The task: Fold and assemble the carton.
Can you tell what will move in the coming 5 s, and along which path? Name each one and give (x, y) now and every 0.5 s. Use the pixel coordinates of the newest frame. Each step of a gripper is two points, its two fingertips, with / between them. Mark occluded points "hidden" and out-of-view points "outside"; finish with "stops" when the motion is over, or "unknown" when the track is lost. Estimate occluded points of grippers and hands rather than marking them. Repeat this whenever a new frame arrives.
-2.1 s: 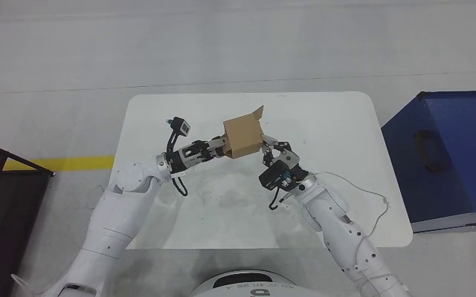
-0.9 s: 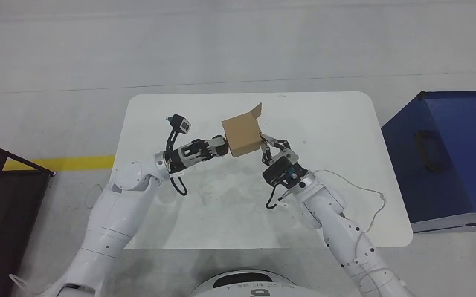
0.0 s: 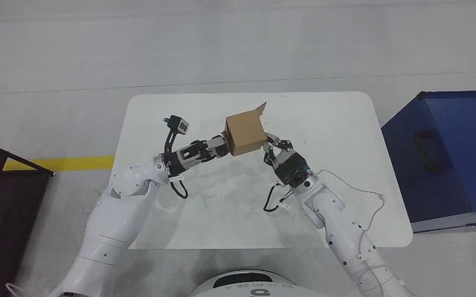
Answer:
robot's left gripper: (228, 142)/(224, 137) (228, 142)/(224, 137) (231, 141)/(229, 137) (233, 139)/(232, 136) (231, 135)/(230, 131) (234, 137)/(232, 133) (232, 133)/(229, 127) (223, 130)/(215, 123) (213, 134)/(207, 129) (224, 130)/(220, 126) (227, 126)/(225, 122)

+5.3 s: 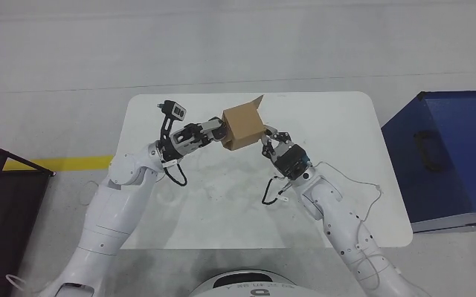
brown cardboard carton: (243, 125) (246, 125) (248, 125) (246, 127) (243, 128) (242, 128) (241, 129) (240, 131) stops
robot's left gripper: (224, 122)/(220, 119) (211, 133)/(206, 129) (225, 132)/(223, 129) (228, 133)/(226, 130) (230, 134)/(229, 132) (224, 135)/(222, 130) (227, 137)/(225, 131) (232, 138)/(232, 134) (230, 136)/(229, 132) (218, 134)/(214, 129) (211, 143)/(206, 138)
robot's right gripper: (257, 125)/(258, 125) (264, 123)/(265, 123) (263, 126)/(263, 126) (260, 128)/(260, 128) (256, 129)/(257, 129) (257, 128)/(258, 127) (255, 129)/(255, 128) (253, 133)/(254, 132) (252, 134)/(252, 133) (254, 134)/(254, 133) (256, 133)/(256, 132)

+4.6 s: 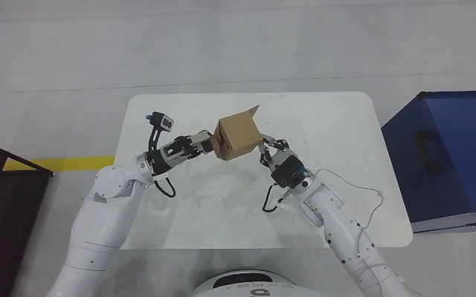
robot's left gripper: (214, 136)/(209, 131) (213, 145)/(209, 140) (222, 143)/(219, 139) (223, 140)/(222, 137) (223, 139)/(222, 135) (221, 142)/(221, 137) (226, 145)/(228, 141) (228, 143)/(230, 140) (227, 142)/(228, 139) (224, 136)/(223, 133) (212, 142)/(212, 139)

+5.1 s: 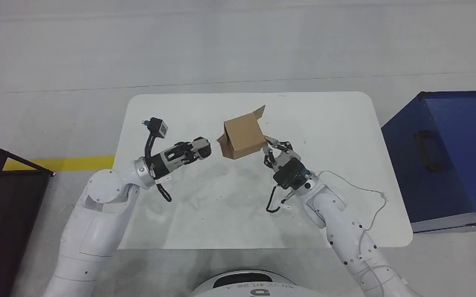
brown cardboard carton: (243, 135) (250, 134) (258, 132) (260, 134) (249, 140) (245, 143) (243, 141) (243, 141) (257, 132) (245, 138) (242, 143)
robot's left gripper: (210, 142)/(209, 139) (208, 147)/(200, 134) (213, 145)/(199, 126) (227, 144)/(227, 134) (232, 149)/(234, 141) (232, 153)/(235, 144) (232, 149)/(235, 141) (224, 146)/(224, 135) (215, 153)/(213, 143) (225, 152)/(223, 142) (225, 152)/(222, 142)
robot's right gripper: (258, 136)/(259, 135) (266, 130)/(267, 130) (284, 128)/(284, 128) (273, 137)/(274, 137) (261, 143)/(262, 143) (256, 147)/(256, 146) (254, 148)/(254, 148) (254, 146)/(254, 146) (268, 136)/(269, 136) (258, 141)/(258, 140) (254, 144)/(255, 144)

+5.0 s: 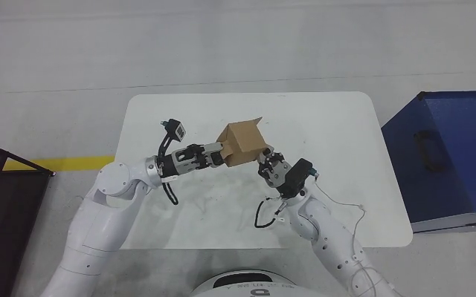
brown cardboard carton: (242, 143) (242, 143) (240, 146) (238, 148) (241, 152) (243, 155) (242, 161) (230, 170) stops
robot's left gripper: (225, 152)/(222, 142) (223, 156)/(221, 147) (226, 157)/(225, 148) (225, 156)/(224, 147) (201, 155)/(187, 135) (199, 158)/(180, 133) (199, 158)/(180, 133) (199, 158)/(180, 133) (202, 178)/(196, 151) (212, 181)/(217, 157) (212, 170)/(212, 147)
robot's right gripper: (254, 144)/(255, 144) (255, 145)/(255, 145) (250, 150)/(251, 149) (251, 149)/(252, 149) (265, 143)/(265, 142) (255, 143)/(255, 143) (254, 162)/(248, 143) (247, 160)/(274, 127) (254, 162)/(277, 128) (235, 170)/(258, 136) (224, 178)/(245, 144)

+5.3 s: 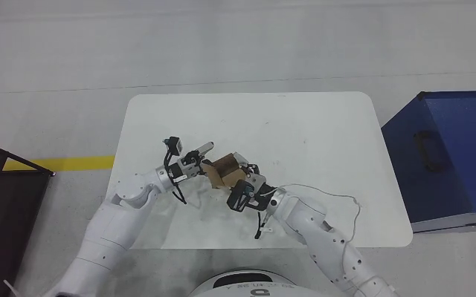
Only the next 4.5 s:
brown cardboard carton: (226, 174) (221, 175) (233, 174) (243, 177) (246, 177) (243, 174) (235, 174) stops
robot's left gripper: (215, 165)/(212, 142) (218, 163)/(214, 140) (223, 160)/(216, 136) (238, 160)/(234, 136) (223, 153)/(212, 128) (210, 150)/(194, 126) (212, 152)/(197, 128) (214, 165)/(201, 140) (195, 162)/(179, 139) (208, 174)/(199, 152)
robot's right gripper: (216, 189)/(236, 152) (216, 191)/(233, 155) (222, 186)/(238, 154) (232, 201)/(239, 173) (235, 200)/(241, 181) (236, 183)/(236, 182) (224, 197)/(238, 167) (204, 205)/(210, 174) (213, 180)/(226, 147) (234, 158)/(252, 127)

